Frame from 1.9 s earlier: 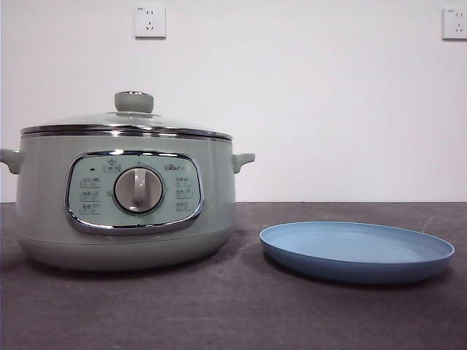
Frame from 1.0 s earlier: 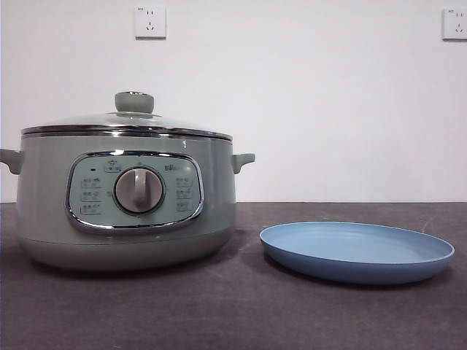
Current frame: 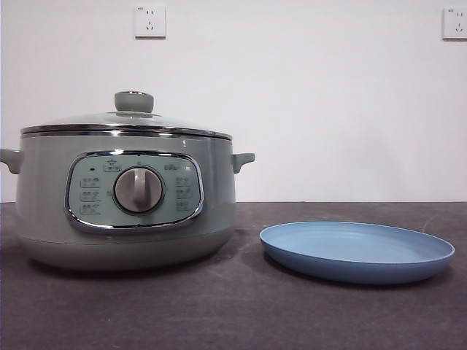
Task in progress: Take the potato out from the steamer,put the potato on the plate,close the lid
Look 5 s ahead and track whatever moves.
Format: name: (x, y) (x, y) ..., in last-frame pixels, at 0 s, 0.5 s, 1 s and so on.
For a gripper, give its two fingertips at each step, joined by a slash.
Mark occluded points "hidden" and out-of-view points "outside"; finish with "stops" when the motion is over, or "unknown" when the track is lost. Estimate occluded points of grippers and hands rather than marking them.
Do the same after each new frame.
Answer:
glass steamer lid with knob: (128, 122) (128, 122) (128, 122) (128, 122) (128, 122) (127, 117) (126, 24) hidden hidden hidden hidden
left gripper: outside (90, 11)/(130, 0) (104, 60)/(145, 46) (115, 108)/(158, 97) (120, 112)/(154, 107) (121, 107)/(153, 102) outside outside outside outside outside
right gripper: outside outside outside outside outside outside outside outside (107, 79)/(163, 98) (115, 155)/(166, 165) (123, 188)/(166, 190)

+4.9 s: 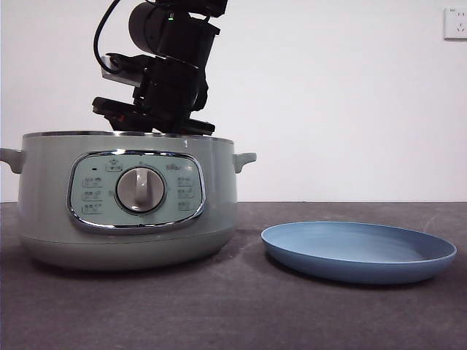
glass steamer lid with knob: hidden hidden hidden hidden hidden hidden hidden (137, 28) (138, 89) (129, 119) (129, 120)
orange-brown potato: hidden hidden hidden (342, 178) (356, 230) stops
left gripper: outside outside outside outside outside outside outside outside (133, 73)/(163, 71) (123, 108)/(154, 105) (123, 109)/(154, 106)
right gripper: (123, 188)/(166, 190) outside outside (323, 175)/(367, 165) (335, 227)/(381, 219) (331, 218)/(382, 214) (329, 154)/(383, 160) (351, 42)/(401, 53) (370, 0)/(417, 11) stops

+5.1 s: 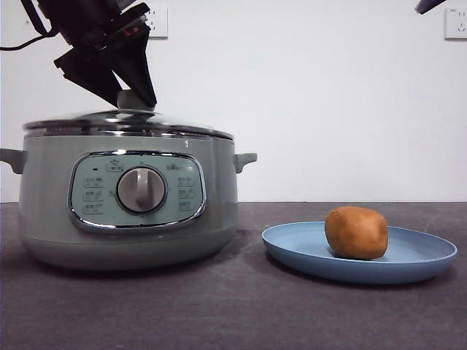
left gripper: (123, 109)/(154, 106) (121, 109)/(153, 105) (110, 17)/(150, 0) outside outside outside outside outside outside outside outside
right gripper: (371, 0)/(418, 12) (370, 0)/(417, 12) (354, 0)/(401, 9) outside outside outside outside outside outside outside outside

